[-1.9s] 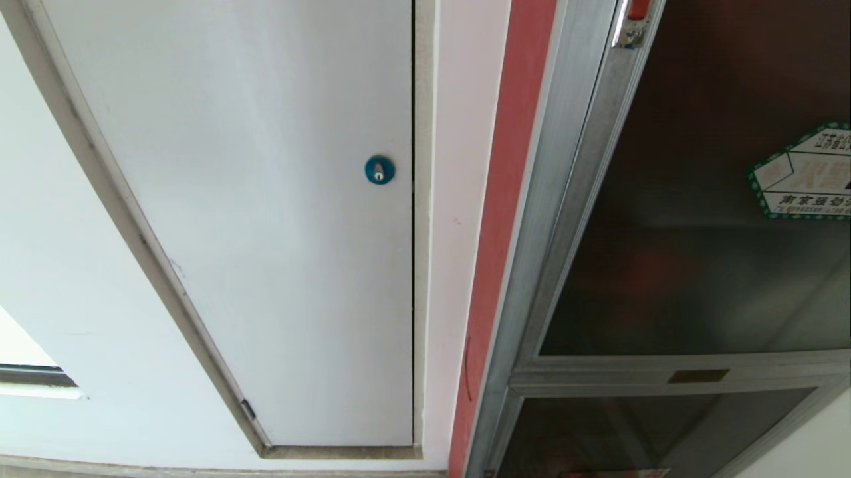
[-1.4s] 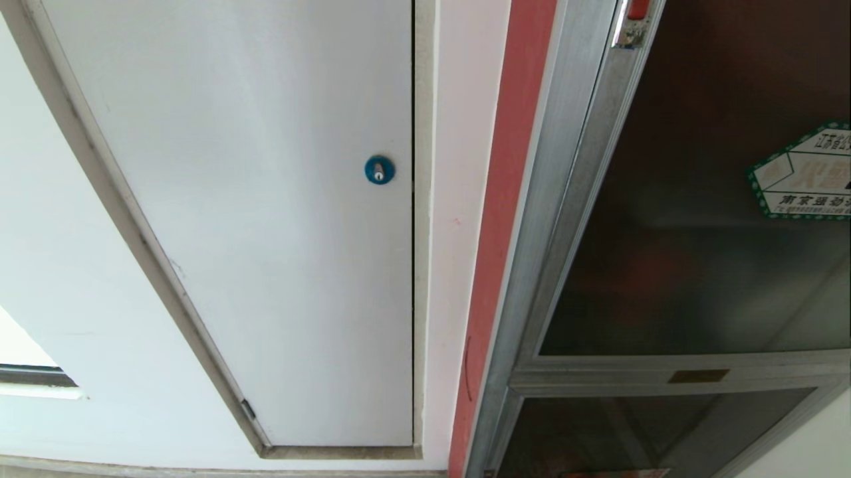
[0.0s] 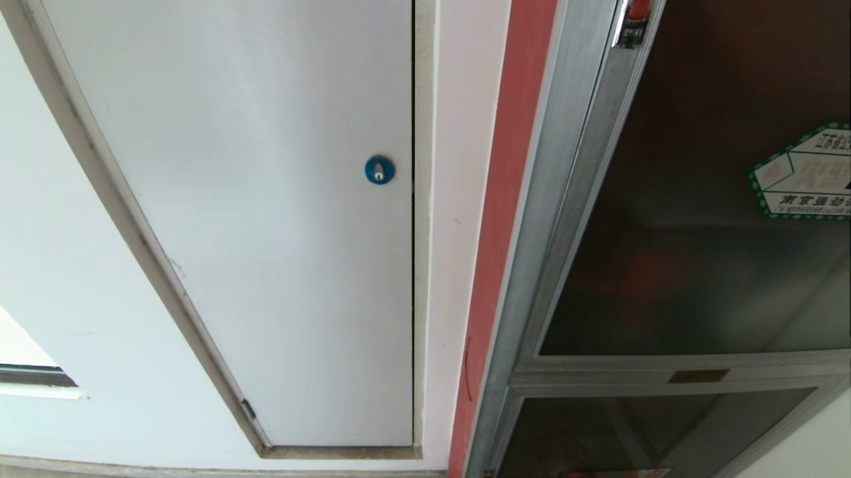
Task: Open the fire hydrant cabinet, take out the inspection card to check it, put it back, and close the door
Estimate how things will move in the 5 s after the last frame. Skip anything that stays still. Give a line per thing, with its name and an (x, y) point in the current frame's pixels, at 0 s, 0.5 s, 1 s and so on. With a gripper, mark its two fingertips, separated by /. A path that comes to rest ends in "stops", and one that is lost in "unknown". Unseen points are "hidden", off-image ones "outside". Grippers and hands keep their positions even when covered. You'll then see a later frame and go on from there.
robot's right gripper: outside outside (768, 43)/(767, 45) (683, 8)/(682, 10) outside (634, 5)/(634, 7) (623, 4)/(623, 6) (623, 10)/(624, 12) (627, 19)/(628, 20) outside (679, 7)/(679, 9)

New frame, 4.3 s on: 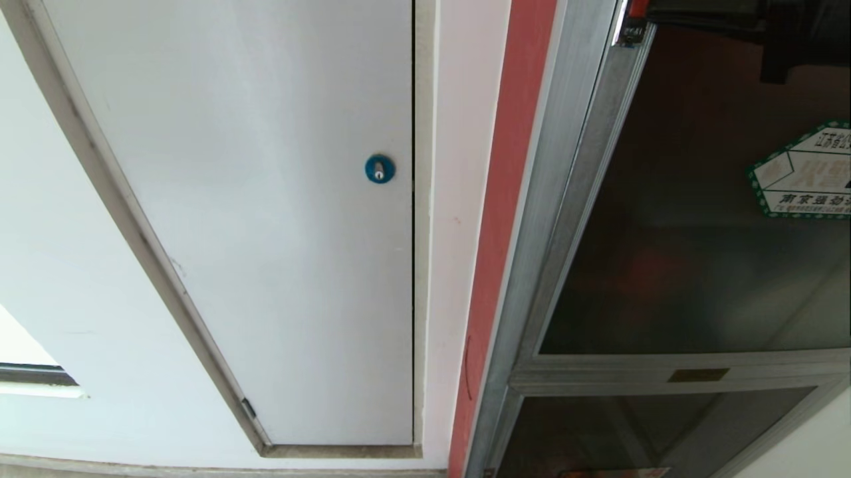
robot's right gripper: (639, 8)/(640, 10) outside/(675, 0) (654, 62)/(655, 63) (678, 48)/(680, 48) (651, 53)/(653, 53) (647, 29)/(650, 29) outside/(690, 1) outside outside outside outside

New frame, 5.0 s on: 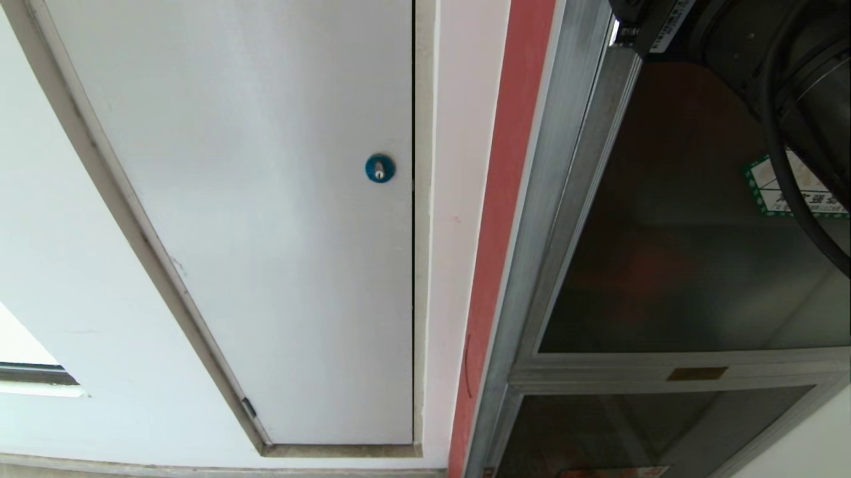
metal-framed glass cabinet door: (711, 197) (711, 197) (711, 197) (713, 199) (715, 202) (721, 209) stops
robot's right gripper: outside outside outside outside outside outside outside outside (718, 13)/(830, 2) (775, 18)/outside outside

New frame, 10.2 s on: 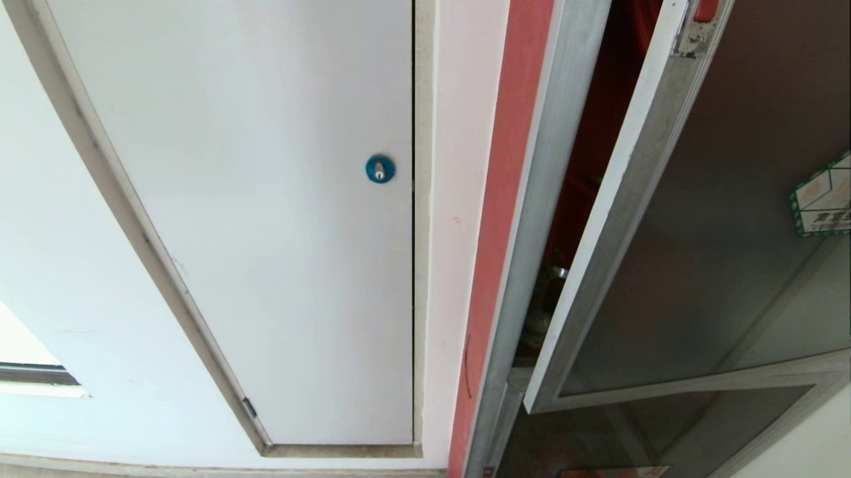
metal-framed glass cabinet door: (722, 214) (722, 214) (722, 214) (722, 214) (722, 214) (722, 214) (722, 214) (723, 215) (725, 218) (728, 221) (744, 253)
robot's left gripper: outside outside (138, 325)/(148, 408) (313, 248)/(344, 293) (392, 235)/(442, 271) (468, 236)/(516, 260) (519, 257)/(522, 258) (554, 241)/(557, 242) (560, 243)/(563, 244) (575, 259)/(577, 260) (631, 287)/(634, 289)

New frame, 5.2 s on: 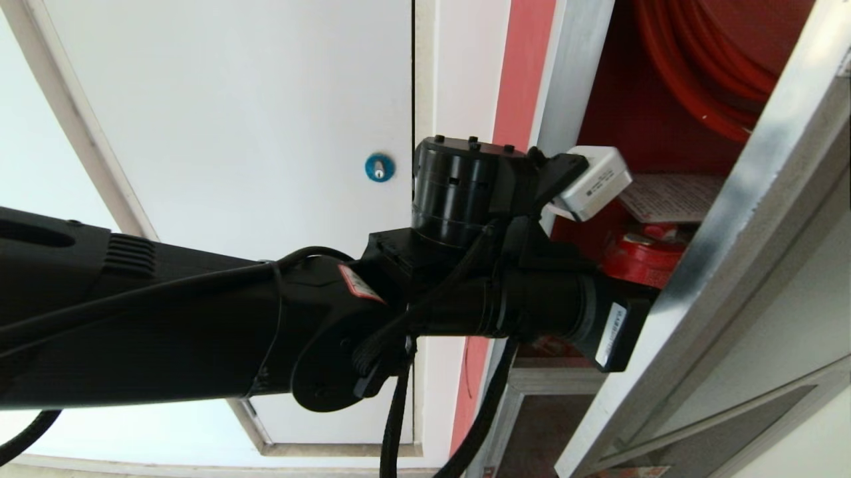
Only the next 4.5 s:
metal-framed glass cabinet door: (753, 272) (787, 390) hidden hidden hidden (824, 429) stops
robot's left gripper: (657, 310)/(661, 312) (736, 357)/(741, 361) outside outside outside (611, 346)/(615, 349) (402, 306)/(404, 307) (229, 298)/(231, 299) (115, 382)/(117, 384) outside

